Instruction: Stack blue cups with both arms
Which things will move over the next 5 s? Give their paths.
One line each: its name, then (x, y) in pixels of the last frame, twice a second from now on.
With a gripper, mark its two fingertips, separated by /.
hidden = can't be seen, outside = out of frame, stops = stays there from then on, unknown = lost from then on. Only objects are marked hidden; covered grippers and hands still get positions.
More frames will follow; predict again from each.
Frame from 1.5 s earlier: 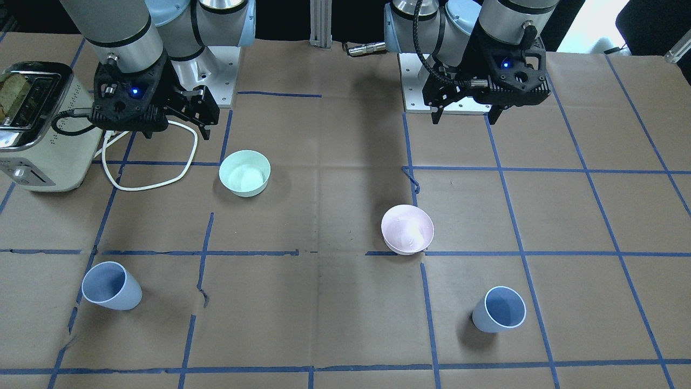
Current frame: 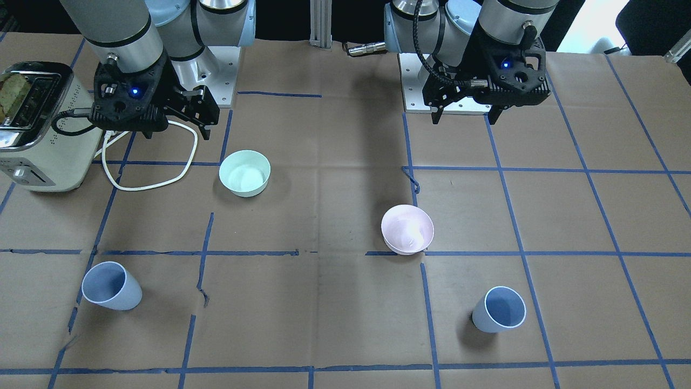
robot's left gripper: (487, 122)/(435, 122) (487, 122)/(435, 122) (487, 122)/(435, 122) (489, 127)/(437, 127) (510, 169)/(458, 169) (529, 236)/(479, 235) (524, 282)/(476, 279) (510, 299)/(463, 295) (494, 309)/(456, 305) (478, 311)/(470, 310) (476, 307)/(473, 306)
robot's right gripper: (206, 137)/(154, 136) (206, 137)/(154, 136) (206, 137)/(154, 136) (206, 137)/(154, 136) (206, 137)/(154, 136) (208, 137)/(156, 135) (200, 139)/(146, 137) (139, 175)/(82, 171) (82, 227)/(23, 229) (85, 269)/(29, 274) (98, 284)/(47, 289)

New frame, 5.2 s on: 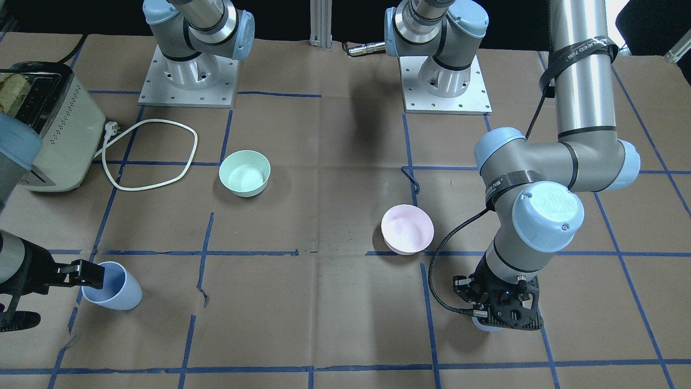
blue cup: (111, 286) (111, 286) (106, 284) (98, 282) (101, 275) (124, 259) (148, 244) (223, 251) (299, 258) (323, 266) (321, 276)
blue cup: (499, 310) (414, 304) (368, 298) (341, 292) (322, 288) (318, 287) stops
robot's left gripper: (468, 304)/(465, 304) (399, 296)/(396, 296) (324, 303)/(321, 303) (307, 290)/(304, 289) (302, 285)/(298, 284) (318, 279)/(289, 274) (378, 251)/(327, 245) (439, 202)/(384, 199) (489, 163)/(436, 163) (495, 162)/(442, 163) (497, 160)/(444, 161)
robot's right gripper: (101, 281)/(52, 284) (105, 278)/(58, 281) (94, 284)/(71, 286) (82, 288)/(80, 288) (56, 259)/(54, 259) (68, 237)/(65, 237) (123, 240)/(120, 240) (186, 244)/(183, 244) (280, 249)/(278, 249) (300, 254)/(298, 254) (298, 265)/(295, 264)

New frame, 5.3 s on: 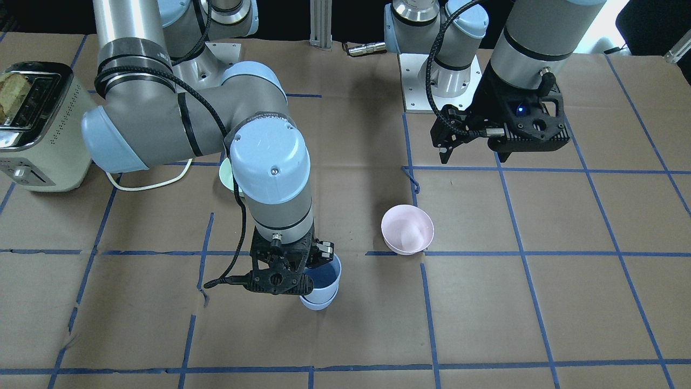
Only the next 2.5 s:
robot's right gripper: (298, 270)/(296, 270) (303, 274)/(287, 273) (290, 255)/(239, 252) (229, 203)/(175, 201) (216, 149)/(164, 147) (210, 139)/(158, 137)

